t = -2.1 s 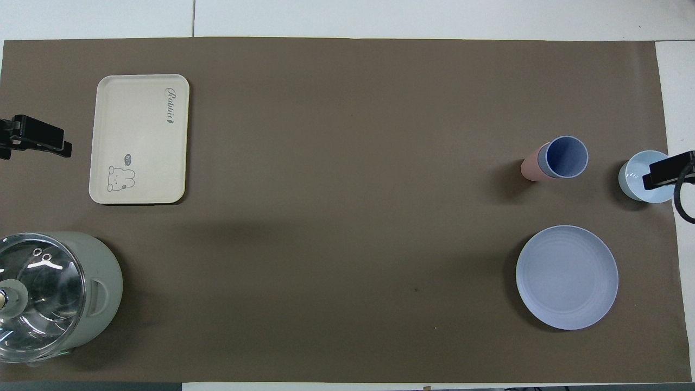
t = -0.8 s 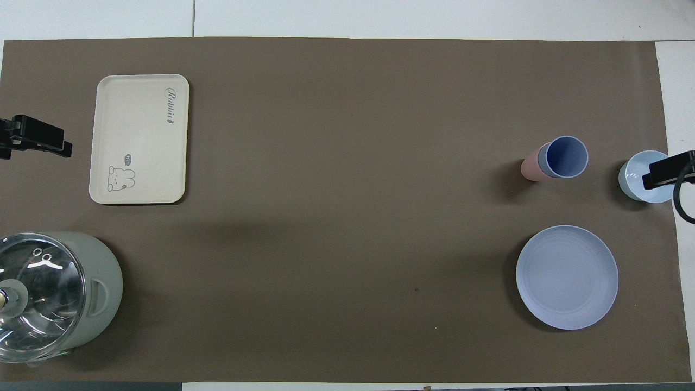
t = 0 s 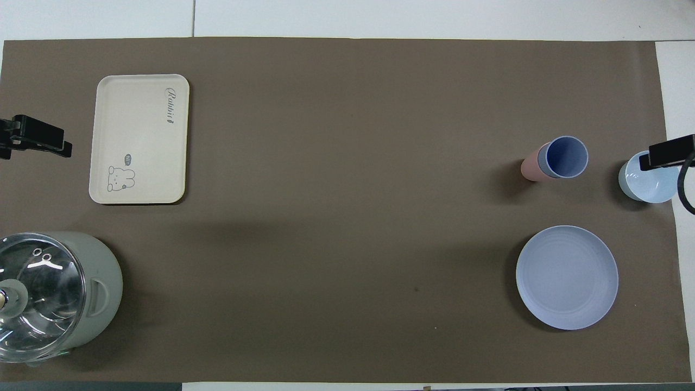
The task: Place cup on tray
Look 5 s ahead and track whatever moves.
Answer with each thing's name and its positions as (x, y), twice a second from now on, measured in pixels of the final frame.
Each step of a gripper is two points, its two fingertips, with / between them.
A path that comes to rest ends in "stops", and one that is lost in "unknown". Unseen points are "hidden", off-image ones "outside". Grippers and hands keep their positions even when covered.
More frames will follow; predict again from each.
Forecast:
blue cup: (559, 159) (559, 159) (559, 159) (559, 159) (559, 159) (559, 159) (559, 159) (559, 159) (555, 161) (552, 147) (489, 128)
pink cup: (547, 162) (547, 162) (547, 162) (547, 162) (547, 162) (547, 162) (547, 162) (547, 162) (543, 164) (537, 153) (478, 138)
robot's right gripper: outside/(644, 163) (691, 153)/(633, 148) (637, 107)/(589, 96) (617, 113)/(580, 92) (599, 135)/(571, 104) (579, 163)/(555, 132) (563, 171)/(541, 138) (553, 179)/(533, 146) (539, 183)/(525, 155) (536, 173)/(524, 142) (473, 161)/(460, 127)

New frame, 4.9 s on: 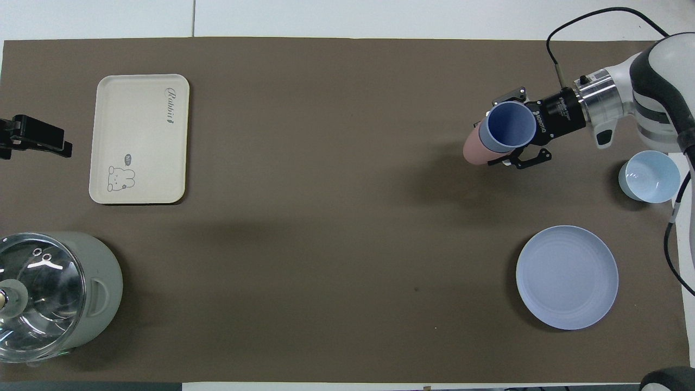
blue cup: (503, 129) (400, 121) (314, 128) (291, 131) (291, 131) (291, 131) (291, 127) (285, 116) (189, 81) (154, 113) (109, 125)
pink cup: (491, 139) (396, 134) (316, 139) (294, 142) (294, 142) (294, 142) (297, 141) (297, 140) (317, 131) (444, 120) (540, 140)
robot's left gripper: (63, 150)/(6, 152) (63, 150)/(6, 152) (65, 148)/(8, 152) (177, 107)/(128, 135) (268, 113)/(229, 148) (276, 125)/(255, 144) (269, 133)/(266, 136) (255, 123)/(252, 125) (150, 89)/(148, 92) (126, 117)/(124, 118) (83, 127)/(81, 128)
robot's right gripper: (485, 163)/(472, 129) (391, 157)/(384, 122) (308, 166)/(310, 129) (286, 170)/(292, 134) (288, 169)/(293, 133) (288, 169)/(293, 133) (292, 166)/(298, 130) (290, 167)/(296, 131) (306, 159)/(312, 123) (432, 144)/(429, 109) (529, 163)/(522, 128)

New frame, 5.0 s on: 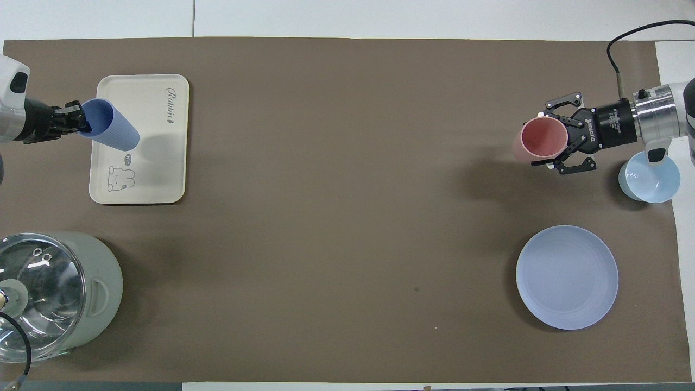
blue cup: (109, 125) (118, 133) stops
pink cup: (540, 140) (552, 151) (553, 151) (553, 154) (553, 154) (555, 157) stops
robot's left gripper: (83, 127)/(81, 128) (98, 137)/(96, 138) (109, 130)/(89, 139) (105, 132)/(58, 137) (90, 155)/(37, 159) (80, 154)/(25, 158) (82, 155)/(26, 156) stops
robot's right gripper: (529, 163)/(522, 128) (544, 178)/(534, 145) (547, 170)/(535, 140) (548, 173)/(536, 143) (548, 175)/(535, 145) (559, 178)/(544, 142) (584, 180)/(570, 144) (616, 161)/(593, 127) (664, 139)/(617, 118) outside/(647, 139) outside/(644, 171)

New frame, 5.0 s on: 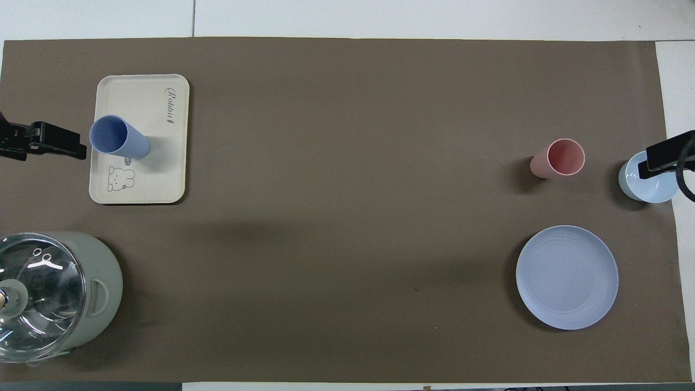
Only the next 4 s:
robot's right gripper: outside/(644, 171) outside/(647, 173) outside/(645, 181) outside/(642, 180) outside/(641, 181) outside/(640, 181) (692, 184)/(631, 180) (693, 184)/(631, 180) outside/(634, 164)

